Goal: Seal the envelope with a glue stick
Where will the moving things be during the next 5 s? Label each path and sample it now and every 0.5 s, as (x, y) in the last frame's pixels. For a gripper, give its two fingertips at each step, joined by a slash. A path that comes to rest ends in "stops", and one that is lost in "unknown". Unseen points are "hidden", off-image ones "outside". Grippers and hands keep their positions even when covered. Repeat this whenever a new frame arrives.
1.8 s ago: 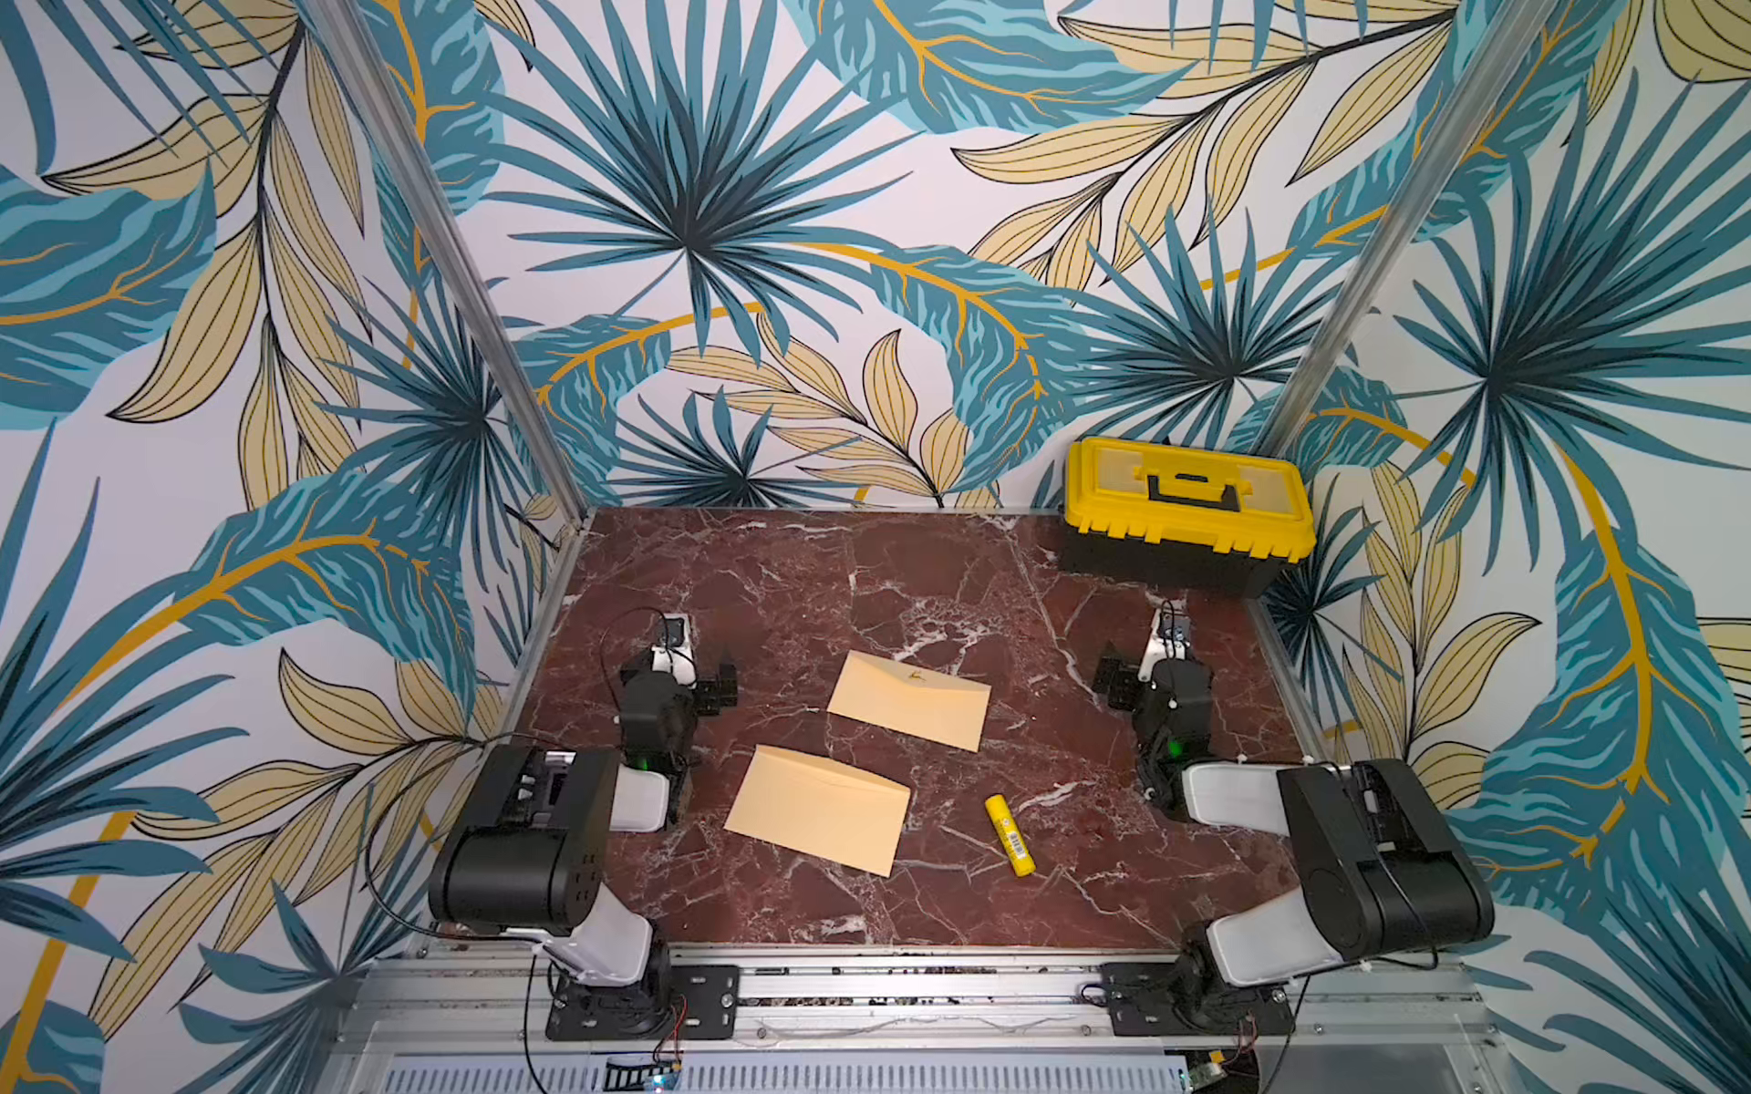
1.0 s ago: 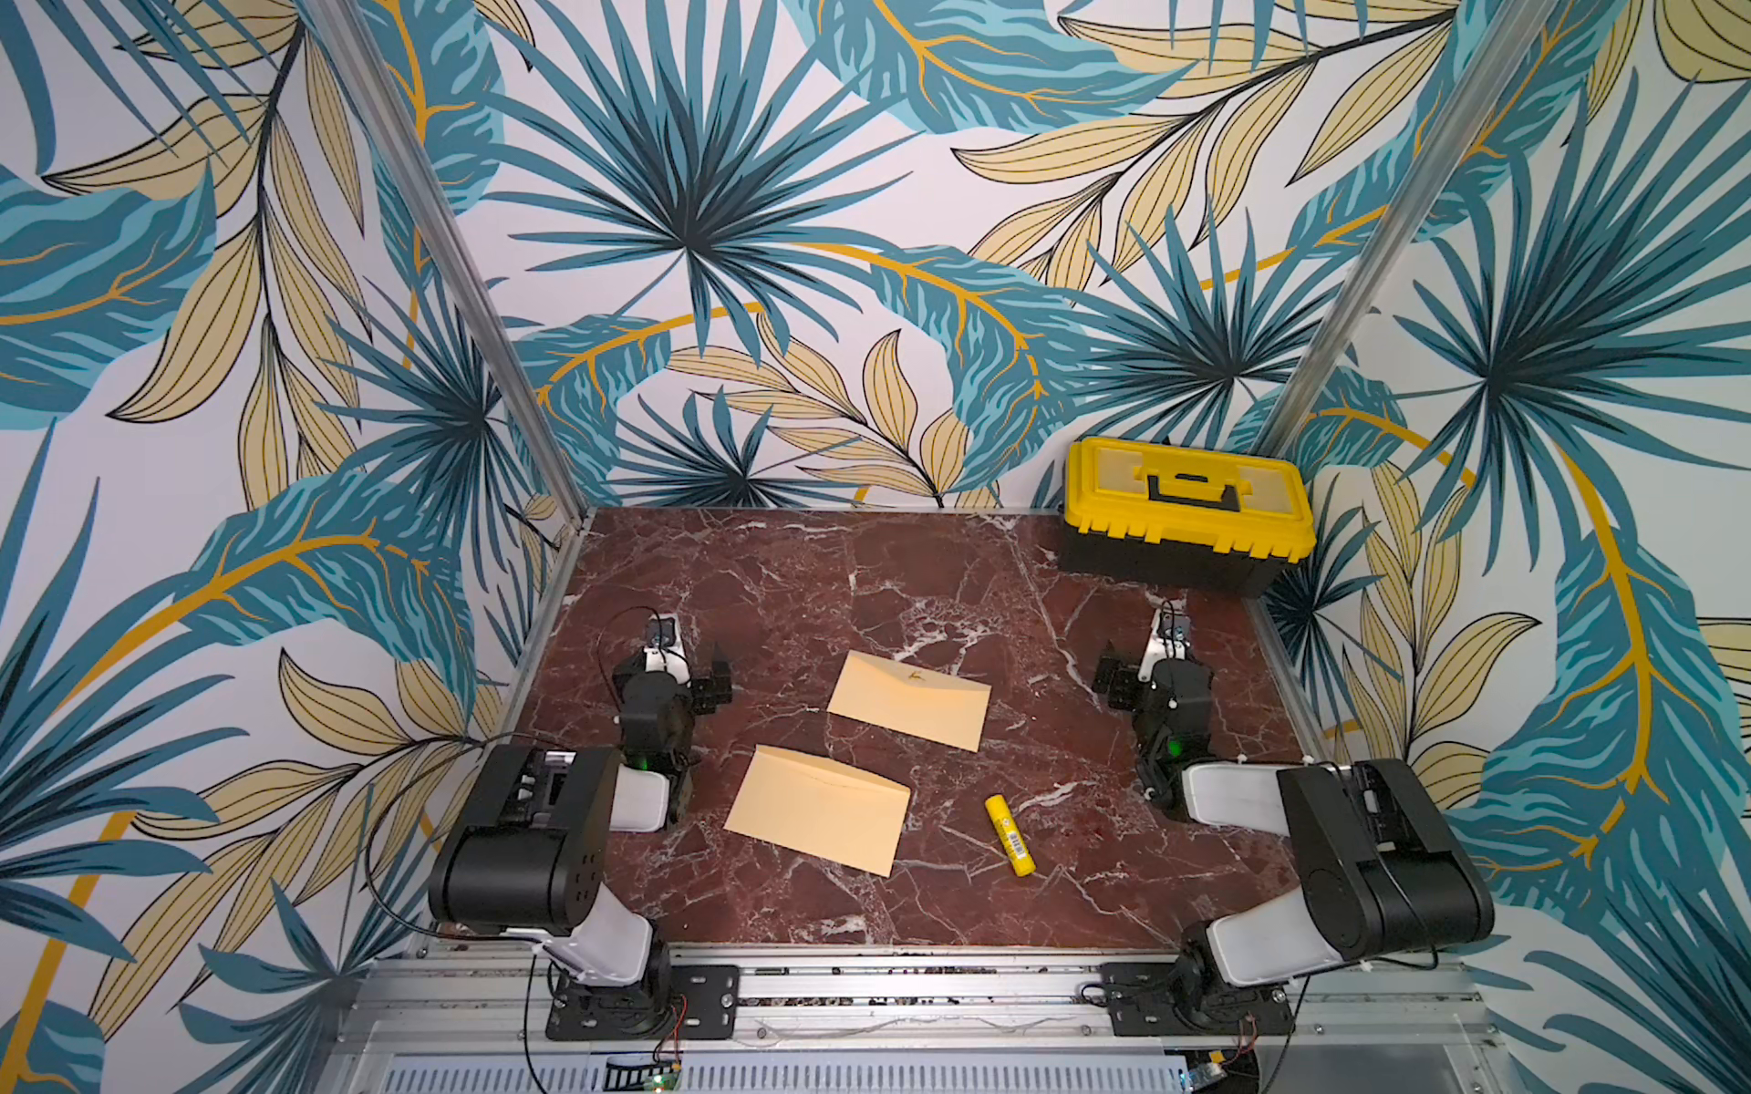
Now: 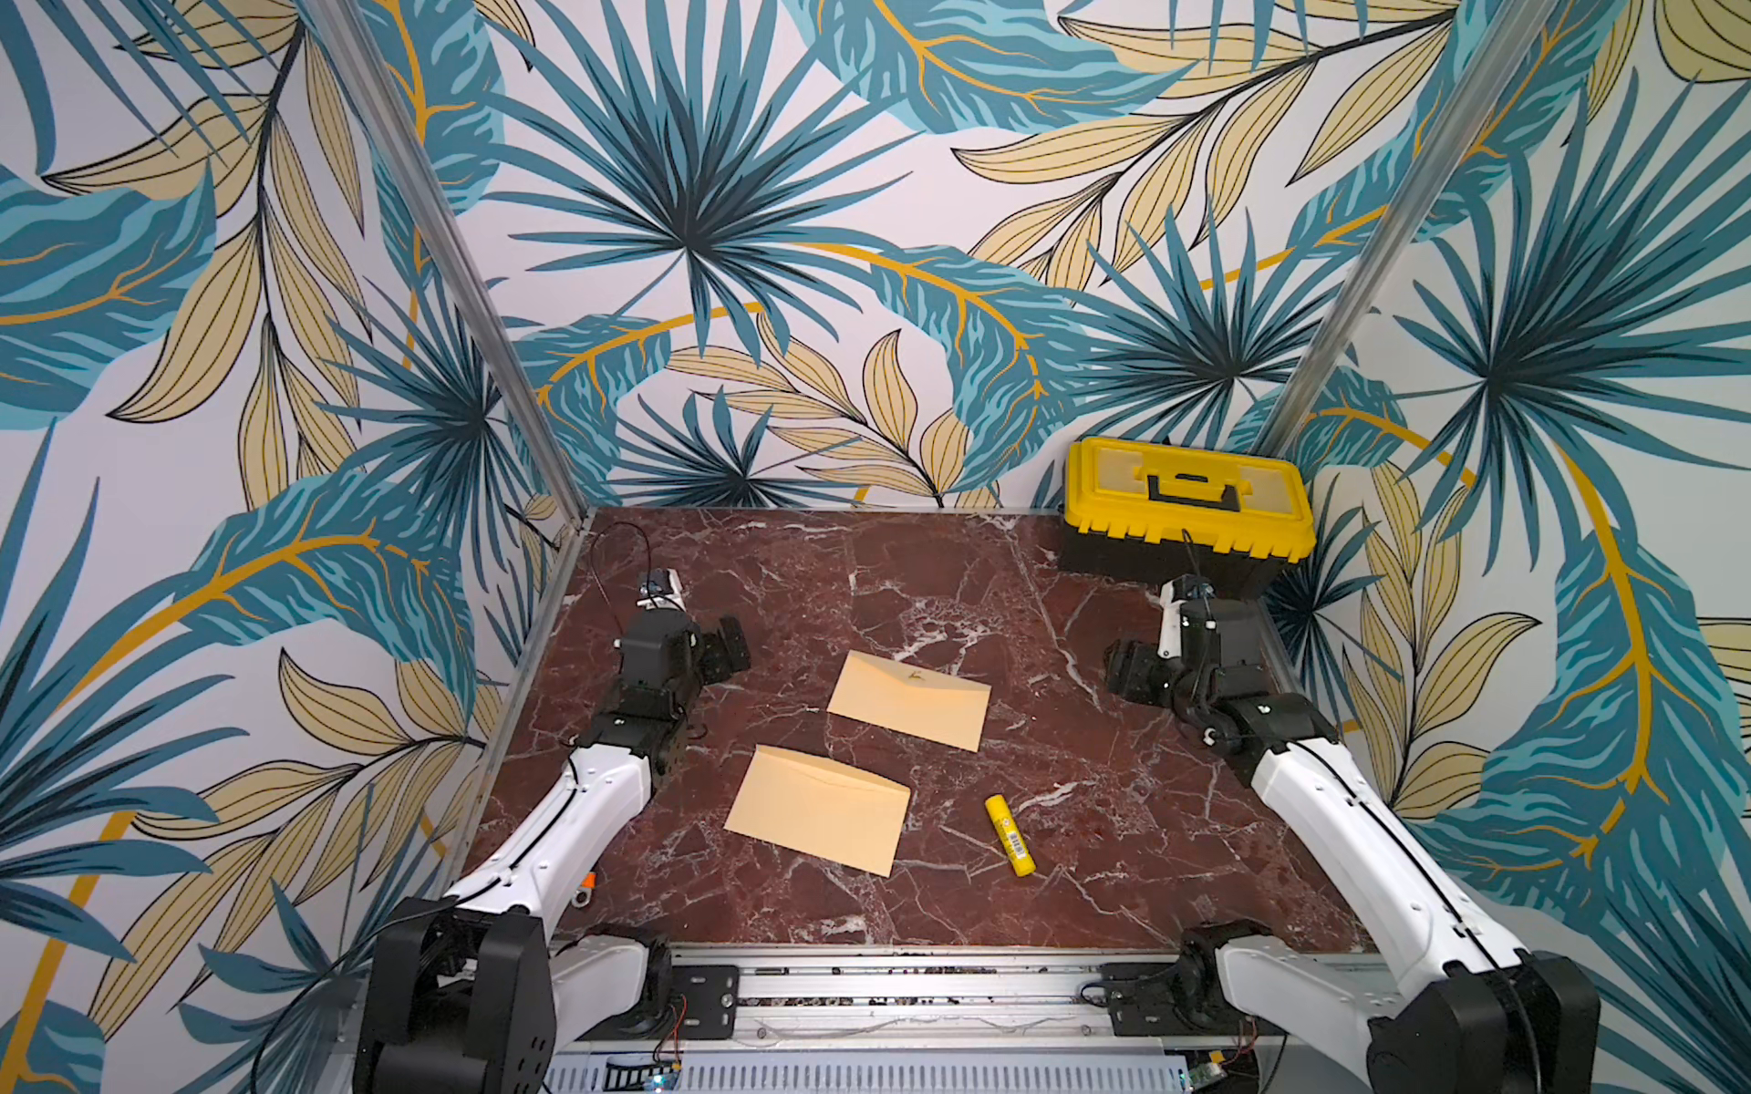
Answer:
yellow glue stick: (1012, 840) (1012, 840) (1012, 840) hidden hidden (980, 769) (962, 756) (935, 737) (909, 717) stops
yellow glue stick cap: (996, 807) (996, 807) (996, 807) hidden hidden (966, 733) (949, 718) (923, 697) (898, 675) (889, 665) (889, 661)
robot's left gripper: (664, 634)/(733, 618) (725, 683)/(784, 664) (722, 686)/(782, 666) (722, 689)/(782, 669) (722, 690)/(782, 669) (726, 680)/(784, 659) (803, 591)/(833, 608) (901, 612)/(892, 656) (916, 642)/(908, 662) (914, 638)/(909, 652) (907, 623)/(903, 639)
robot's right gripper: (1106, 653)/(1161, 664) (1052, 767)/(1102, 765) (1018, 836)/(1060, 826) (1004, 860)/(1035, 850) (1008, 860)/(1027, 853) (994, 827)/(1011, 821) (920, 742)/(933, 732) (893, 728)/(899, 711) (889, 730)/(894, 713) (888, 726)/(904, 689) (877, 700)/(891, 667)

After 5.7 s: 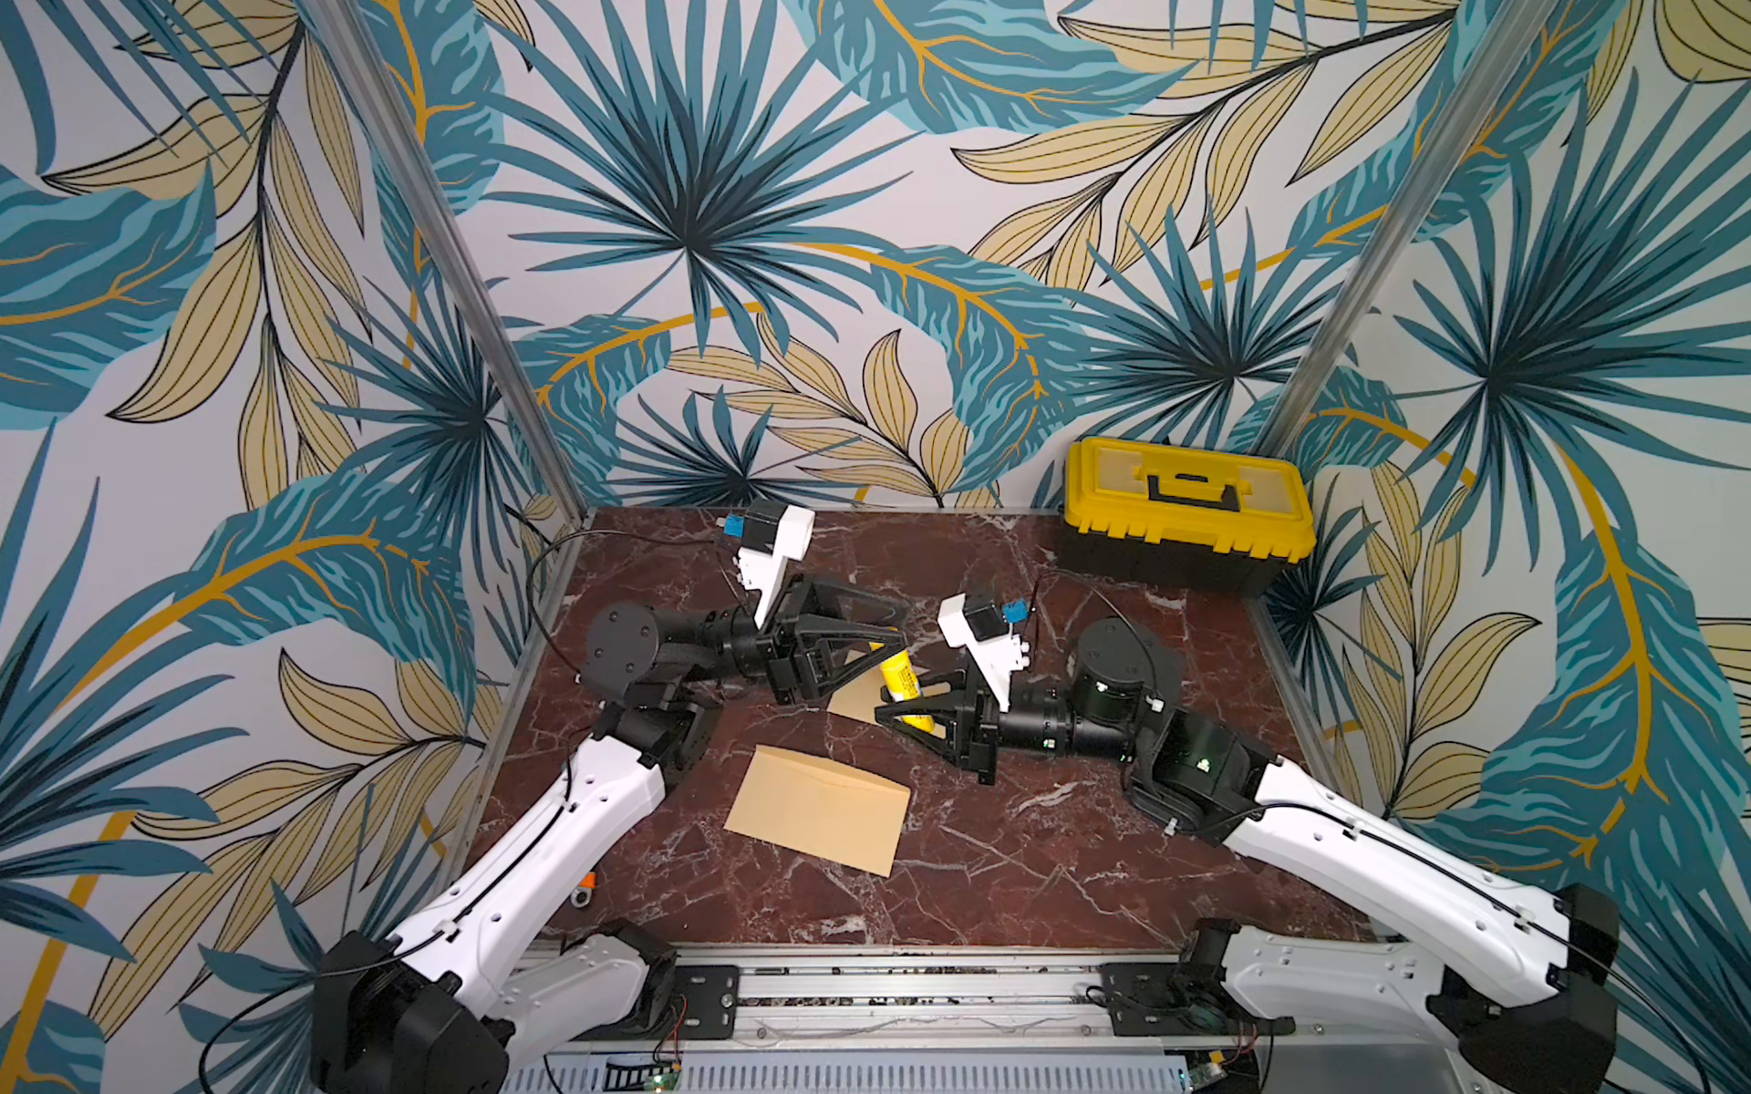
yellow glue stick: (911, 700) (911, 708) (914, 711) (919, 717) (944, 744) (1029, 688) (1121, 631) (1138, 621) (1129, 621) (1104, 625) (1045, 632)
yellow glue stick cap: (889, 656) (891, 662) (895, 665) (897, 665) (881, 645) hidden hidden hidden hidden hidden (1018, 766)
robot's left gripper: (908, 610)/(902, 640) (909, 624)/(903, 652) (911, 635)/(907, 654) (912, 640)/(908, 656) (895, 611)/(894, 628) (925, 635)/(934, 651) (991, 710)/(1002, 724) (1030, 735)/(1042, 749) (1025, 748)/(1040, 765) (1027, 708)/(1051, 734) (971, 597)/(998, 624)
robot's right gripper: (877, 711)/(883, 694) (880, 726)/(885, 709) (883, 728)/(887, 711) (889, 734)/(892, 716) (922, 771)/(927, 754) (1001, 685)/(1017, 675) (1096, 632)/(1116, 630) (1111, 628)/(1130, 626) (1097, 630)/(1117, 628) (1079, 635)/(1098, 632) (1009, 646)/(1021, 634)

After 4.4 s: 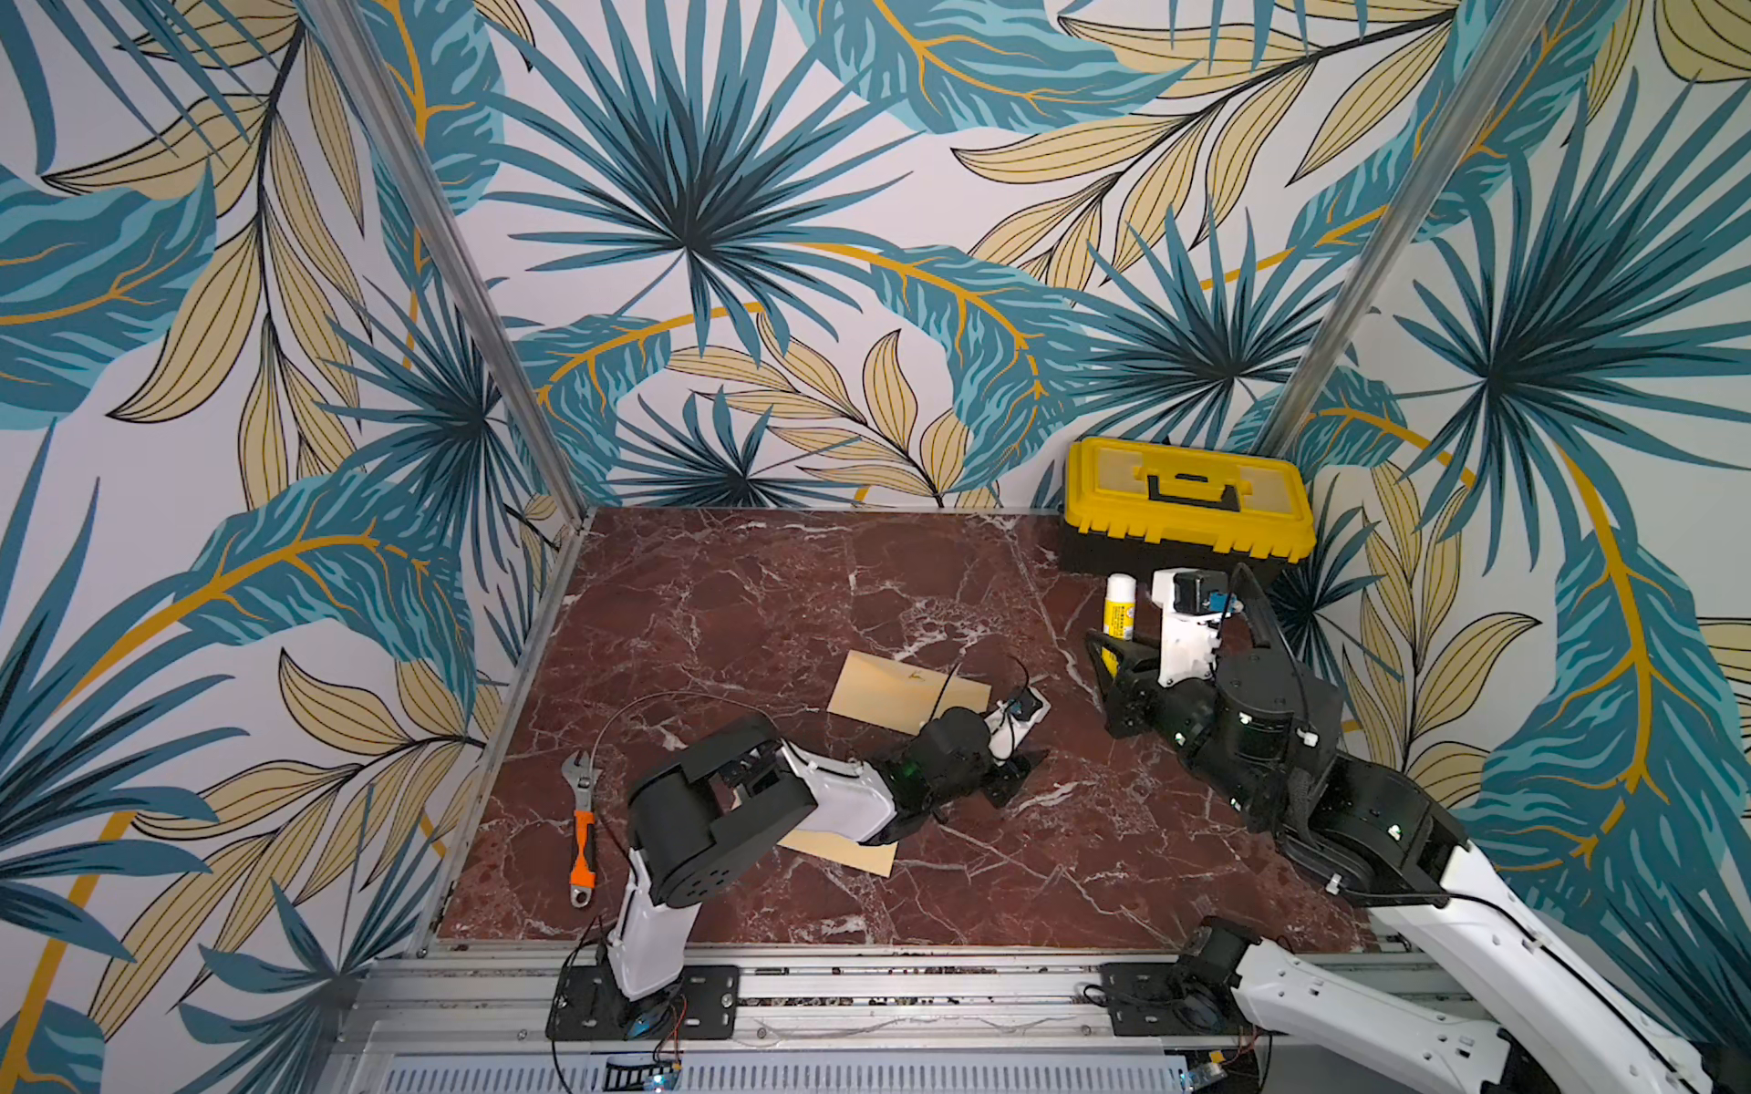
yellow glue stick: (1116, 624) (1057, 630) (1008, 654) (990, 664) (979, 666) (971, 667) (966, 669) (962, 667) (959, 640) (960, 602) (966, 609)
robot's left gripper: (1025, 727)/(1047, 753) (987, 615)/(1013, 639) (944, 583)/(960, 636) (974, 620)/(970, 672) (984, 631)/(974, 671) (983, 642)/(974, 665) (980, 642)/(971, 666) (976, 643)/(967, 668) (974, 618)/(971, 641) (964, 558)/(977, 571) (959, 561)/(974, 574)
robot's right gripper: (1086, 634)/(1105, 631) (1019, 643)/(1032, 633) (973, 679)/(977, 660) (955, 697)/(954, 675) (937, 702)/(935, 679) (936, 700)/(934, 678) (960, 725)/(955, 686) (957, 726)/(953, 705) (954, 695)/(957, 675) (943, 631)/(954, 614) (943, 631)/(954, 613)

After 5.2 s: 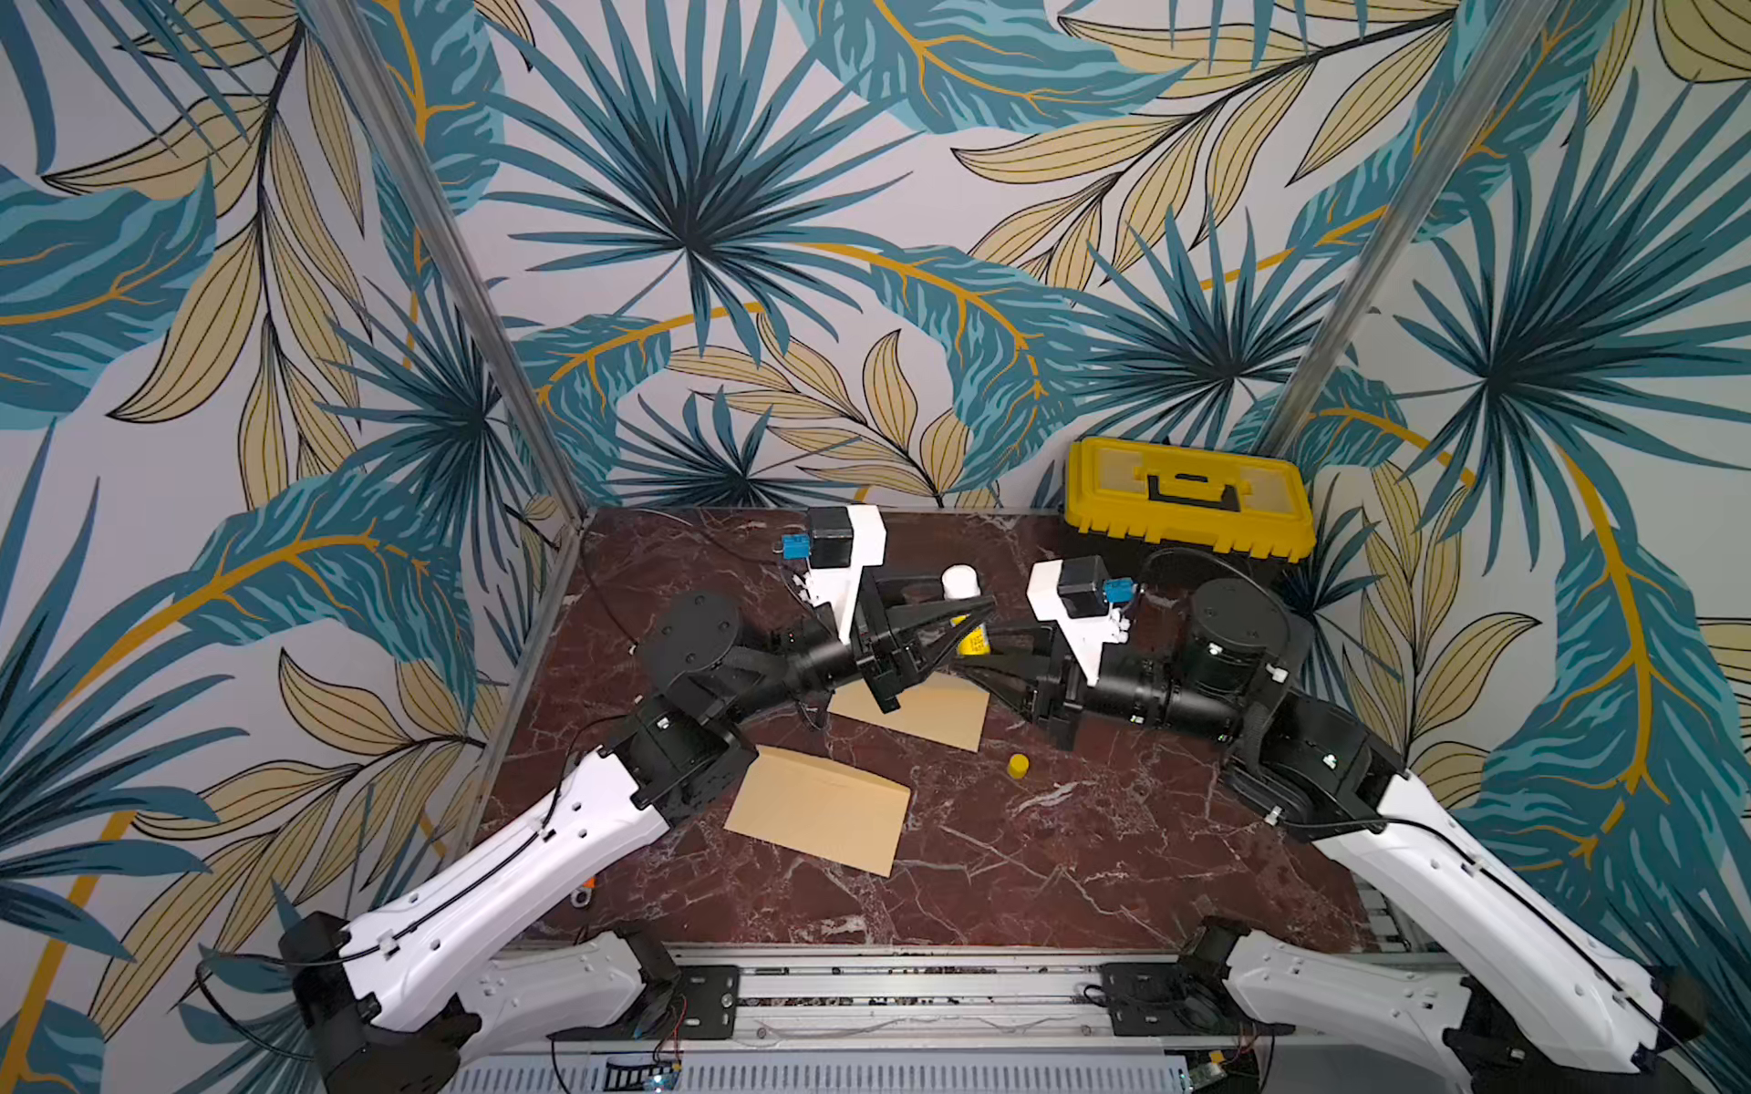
yellow glue stick: (968, 613) (964, 678) (936, 644) (895, 547) (884, 539) (886, 536) (884, 531) (889, 551) (894, 604) (892, 640) (894, 616)
robot's left gripper: (983, 582)/(993, 605) (992, 666)/(983, 702) (935, 597)/(936, 629) (887, 506)/(890, 520) (874, 495)/(874, 505) (875, 492)/(874, 502) (873, 490)/(872, 500) (887, 510)/(890, 533) (909, 570)/(904, 610) (907, 614)/(896, 658) (897, 562)/(896, 590)
robot's right gripper: (951, 659)/(958, 638) (979, 744)/(967, 716) (993, 679)/(992, 624) (962, 619)/(981, 556) (929, 612)/(950, 548) (931, 582)/(947, 542) (927, 572)/(937, 546) (934, 590)/(939, 565) (947, 640)/(937, 619) (946, 677)/(928, 657) (973, 624)/(962, 551)

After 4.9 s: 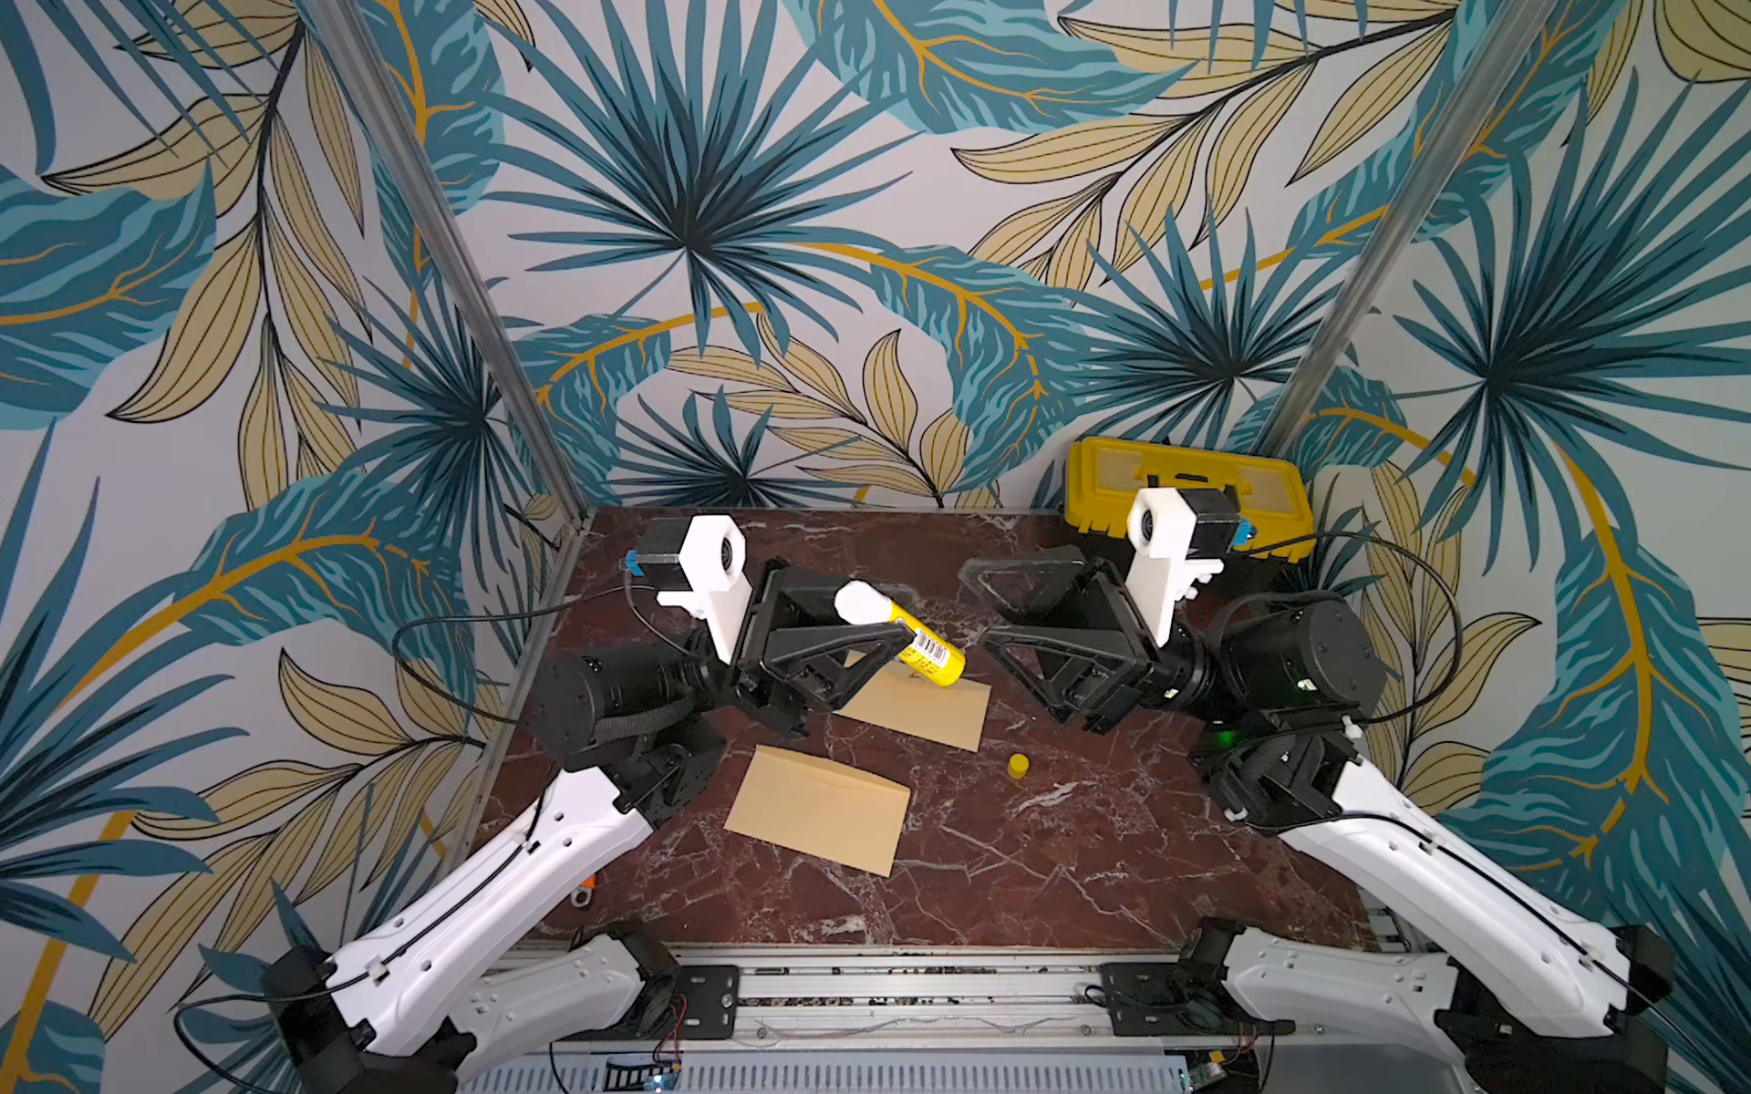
yellow glue stick: (900, 632) (877, 571) (867, 547) (869, 543) (898, 537) (953, 533) (1024, 543) (1038, 550) (1036, 562) (1003, 608) (999, 635)
robot's left gripper: (911, 592)/(907, 627) (876, 512)/(872, 529) (860, 505)/(854, 523) (865, 505)/(860, 522) (866, 499)/(860, 520) (805, 534)/(828, 568) (853, 661)/(879, 699) (832, 741)/(843, 780) (828, 770)/(830, 779) (851, 766)/(855, 770) (839, 750)/(861, 767)
robot's right gripper: (980, 631)/(964, 570) (889, 605)/(899, 526) (881, 556)/(890, 513) (867, 552)/(875, 518) (870, 544)/(874, 522) (965, 530)/(974, 509) (1013, 546)/(1027, 528) (1022, 555)/(1038, 537) (1030, 556)/(1046, 538) (997, 587)/(1011, 572) (991, 638)/(1006, 626)

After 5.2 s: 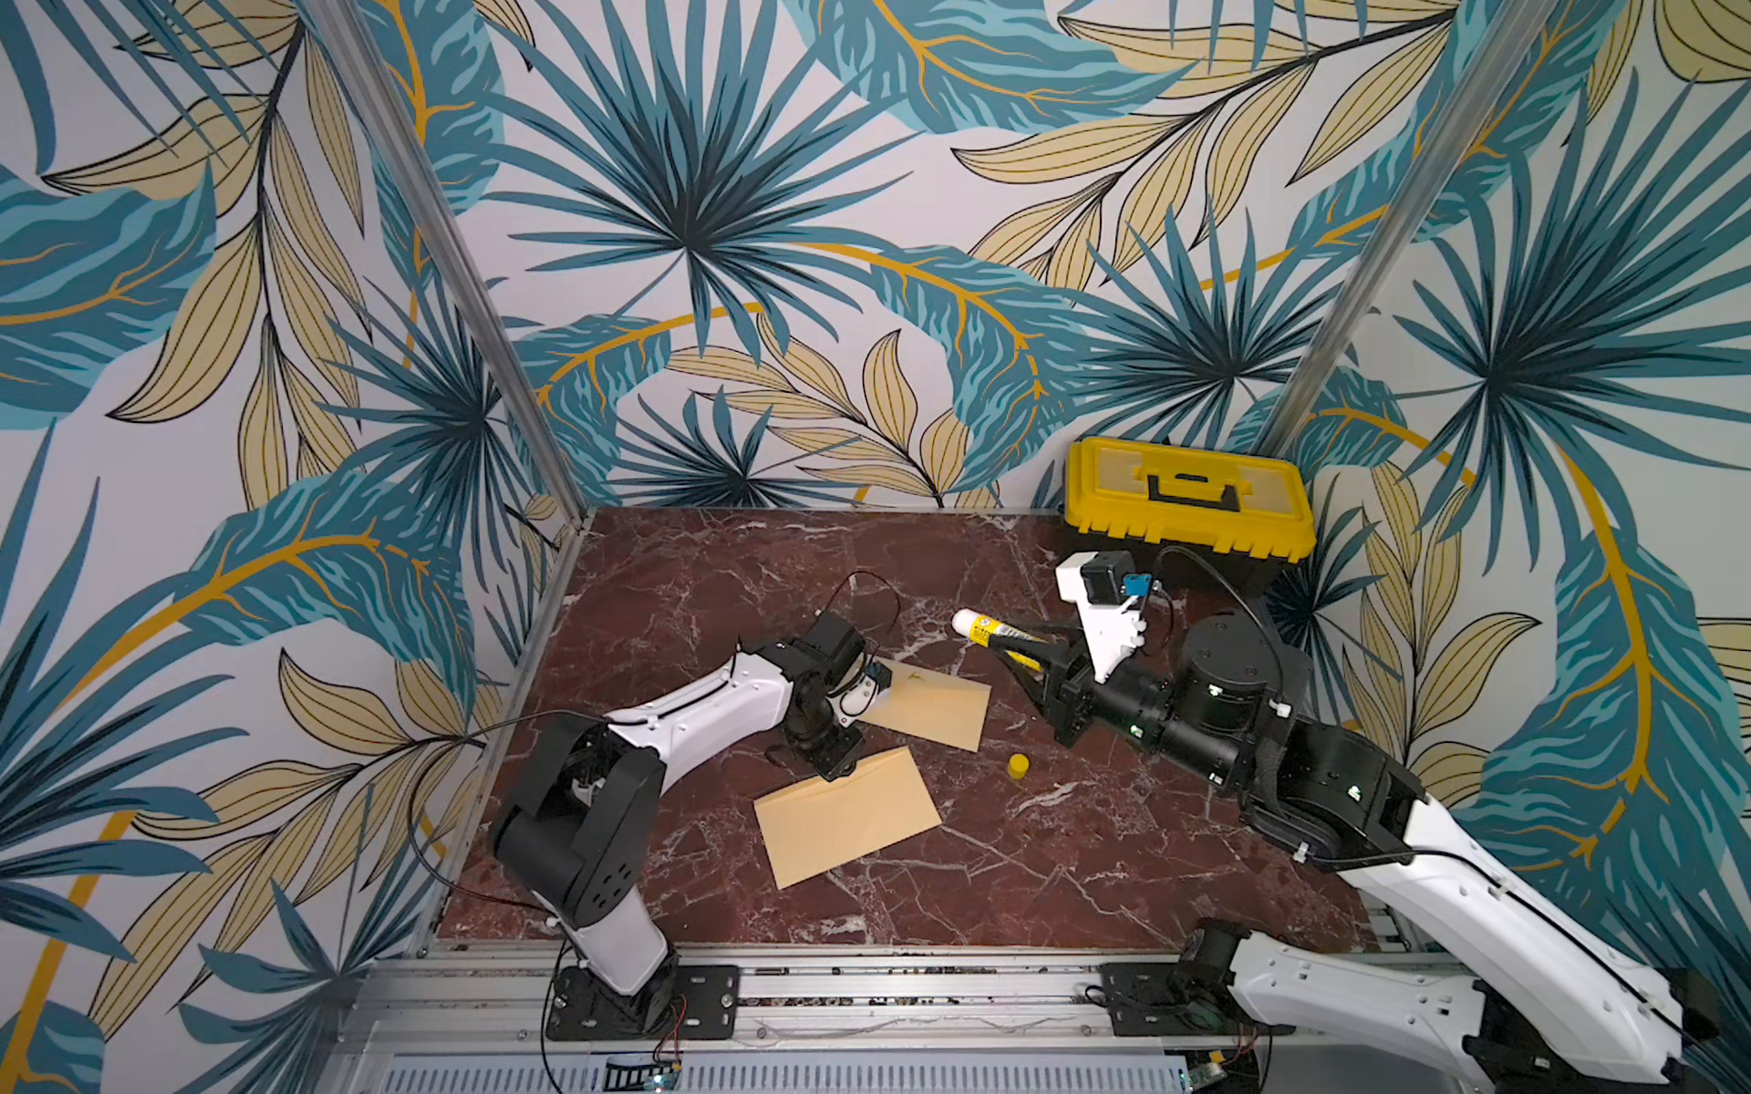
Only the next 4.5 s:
yellow glue stick: (1004, 640) (999, 662) (985, 708) hidden hidden hidden hidden hidden hidden (886, 810)
tan paper envelope: (845, 815) (873, 812) (895, 823) stops
robot's left gripper: (832, 754)/(852, 772) (844, 775)/(846, 776) (860, 795)/(870, 797) (849, 784)/(862, 786) (849, 799)/(853, 799) stops
robot's right gripper: (992, 639)/(1006, 627) (988, 659)/(1003, 647) (968, 701)/(984, 692) (930, 748)/(947, 743) (891, 787)/(909, 781) (881, 797)/(898, 792) stops

